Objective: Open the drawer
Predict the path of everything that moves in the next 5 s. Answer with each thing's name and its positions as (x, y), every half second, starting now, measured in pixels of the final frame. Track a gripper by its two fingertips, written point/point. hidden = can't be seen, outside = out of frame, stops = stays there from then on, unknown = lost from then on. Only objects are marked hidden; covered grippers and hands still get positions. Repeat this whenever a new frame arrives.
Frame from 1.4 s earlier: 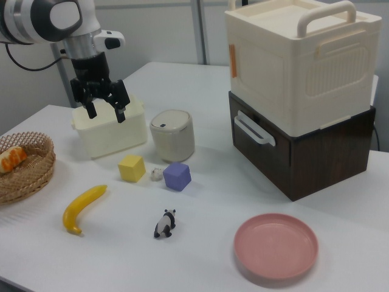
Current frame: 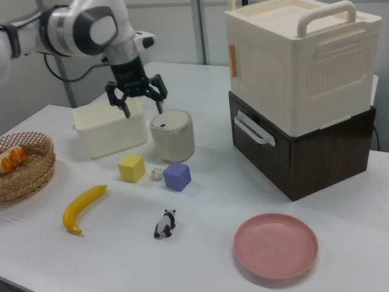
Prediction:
dark wooden drawer with white handle: (287, 121) (287, 121) (287, 121) (287, 121) (287, 121) (287, 121) (287, 121) (287, 121) (287, 121) (283, 122) (274, 126)
gripper: (161, 113)/(131, 117) (188, 121)/(161, 129) (219, 120)/(196, 135) (240, 117)/(221, 138) (253, 127)/(236, 148) (254, 129)/(240, 148) (254, 124)/(244, 140) (252, 130)/(249, 135) (252, 130)/(249, 135) (248, 130)/(245, 135) (234, 133)/(231, 138)

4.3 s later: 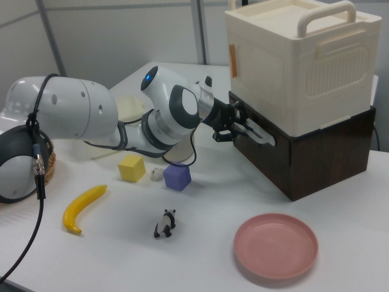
dark wooden drawer with white handle: (287, 121) (278, 125) (269, 128) (260, 131) stops
gripper: (251, 130)/(248, 135) (239, 133)/(236, 137) (227, 136)/(224, 140) (222, 140)/(219, 144) (220, 140)/(217, 144) (214, 126)/(199, 143) (187, 123)/(166, 136) (156, 110)/(129, 116) (135, 110)/(108, 109) (131, 113)/(105, 108) (123, 114)/(97, 111)

